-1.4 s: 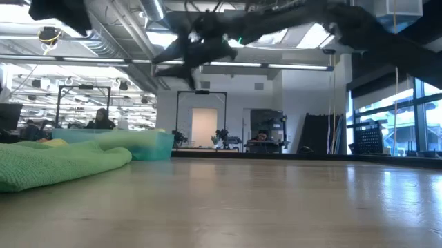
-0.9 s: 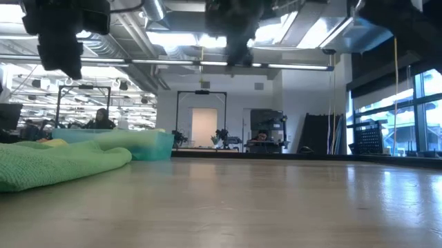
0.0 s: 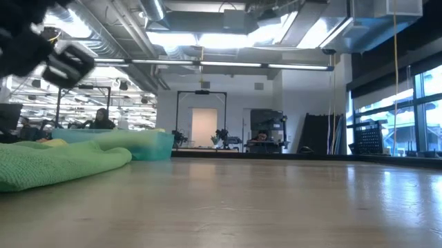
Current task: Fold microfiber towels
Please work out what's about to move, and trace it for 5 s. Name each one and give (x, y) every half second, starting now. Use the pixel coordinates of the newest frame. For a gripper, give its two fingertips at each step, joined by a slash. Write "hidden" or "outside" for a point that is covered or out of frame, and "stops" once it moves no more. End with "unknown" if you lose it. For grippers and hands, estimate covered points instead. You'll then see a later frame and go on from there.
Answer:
green microfiber towel: (47, 165) (48, 166) (49, 166) (78, 175) (190, 180) (206, 148) (170, 141) (168, 144) stops
robot's left gripper: outside (121, 196)/(104, 192) (94, 137)/(86, 134) (106, 181)/(104, 180) (214, 143)/(214, 143) (178, 74)/(178, 74) (168, 66)/(168, 66) (163, 70)/(161, 67) (170, 73)/(169, 69) (168, 72)/(170, 68) (164, 68)/(166, 64)
robot's right gripper: outside outside outside outside outside outside outside (255, 62)/(247, 79) (272, 152)/(257, 150) (263, 184)/(246, 177) (265, 188)/(263, 188)

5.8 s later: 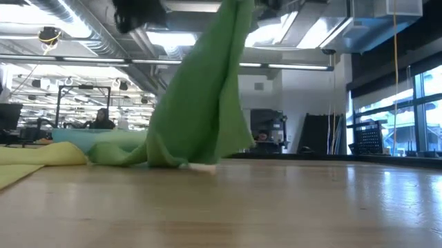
green microfiber towel: (193, 101) (231, 97) (223, 96) (208, 95) (198, 89) (195, 76) (210, 62) (203, 55) (210, 50) (219, 52) (213, 51)
robot's left gripper: (166, 25)/(166, 20) outside (188, 10)/(191, 5) outside outside outside (170, 20)/(175, 11) (166, 39)/(176, 29) (162, 38)/(174, 30) (177, 21)/(189, 6) (177, 39)/(189, 27)

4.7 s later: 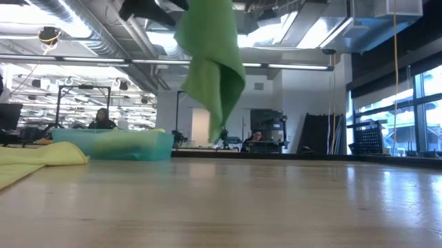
green microfiber towel: (212, 52) (213, 51) (211, 59) (206, 65) (204, 67) (209, 69) (216, 74) (222, 79) (221, 99) (219, 118) (218, 138)
robot's left gripper: (176, 26)/(188, 12) (178, 45)/(190, 34) (184, 38)/(185, 38) (170, 26)/(170, 26) outside outside (157, 11)/(157, 11) (165, 0)/(165, 0) (116, 42)/(116, 42) (108, 72)/(108, 72) (149, 101)/(149, 101)
robot's right gripper: outside outside outside outside outside outside outside/(260, 0) (291, 8)/(292, 9) (361, 57)/(361, 60) (357, 71)/(357, 74) (293, 108)/(294, 109)

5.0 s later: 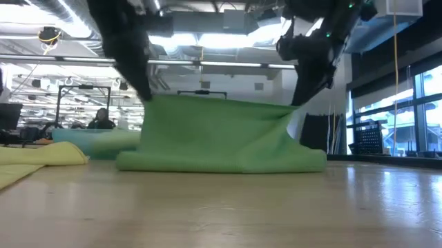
green microfiber towel: (218, 138) (222, 145) (224, 148) (227, 152) (230, 154) (234, 157) stops
robot's left gripper: (149, 101)/(149, 101) (149, 122)/(149, 122) (158, 121)/(158, 121) (158, 132)/(158, 133) (152, 136)/(153, 138) (137, 135)/(139, 135) (140, 124)/(144, 117) (151, 133)/(156, 126) (151, 141)/(159, 130) (148, 142)/(155, 131) (158, 149)/(164, 138)
robot's right gripper: (293, 108)/(294, 109) (288, 118)/(289, 119) (292, 131)/(293, 131) (293, 132)/(294, 132) (290, 131)/(294, 132) (309, 116)/(313, 121) (348, 129)/(345, 143) (326, 135)/(324, 145) (322, 147)/(319, 158) (317, 155)/(316, 167) (313, 152)/(311, 164)

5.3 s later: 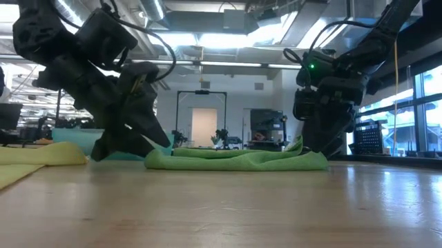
green microfiber towel: (237, 159) (239, 159) (243, 120) (247, 72) (234, 97) (228, 120) (235, 123) (246, 132) (252, 143) (250, 151) (244, 156)
robot's left gripper: (161, 158)/(169, 147) (161, 158)/(166, 149) (176, 82)/(176, 82) (160, 25)/(160, 25) (155, 58)/(155, 58) (161, 64)/(161, 64) (144, 95)/(144, 95) (117, 112)/(117, 112) (153, 121)/(153, 121) (160, 128)/(160, 128) (156, 133)/(156, 133)
robot's right gripper: (313, 152)/(312, 164) (312, 159)/(311, 161) (332, 107)/(332, 107) (320, 13)/(320, 14) (318, 50)/(318, 52) (293, 64)/(293, 64) (335, 95)/(334, 96) (377, 99)/(376, 100) (350, 125)/(350, 125) (340, 134)/(339, 135) (337, 132)/(337, 135)

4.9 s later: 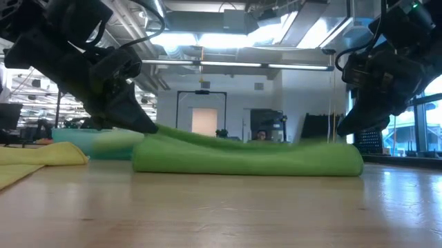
green microfiber towel: (244, 156) (244, 158) (246, 160) (246, 161) (246, 161) (246, 161) (246, 161) (246, 161) (248, 161) stops
robot's left gripper: (157, 132)/(157, 132) (155, 135)/(155, 134) (141, 137)/(143, 132) (173, 84)/(174, 77) (172, 120)/(168, 117) (174, 144)/(171, 143) (170, 148)/(165, 148) (168, 149)/(163, 148) (169, 162)/(166, 162) (191, 139)/(191, 139) (180, 149)/(178, 146)
robot's right gripper: (338, 133)/(337, 135) (336, 124)/(339, 135) (326, 89)/(323, 101) (307, 105)/(306, 114) (250, 83)/(252, 95) (267, 80)/(272, 96) (276, 77)/(281, 94) (271, 80)/(276, 96) (269, 79)/(275, 95) (272, 81)/(276, 96) (274, 86)/(277, 100)

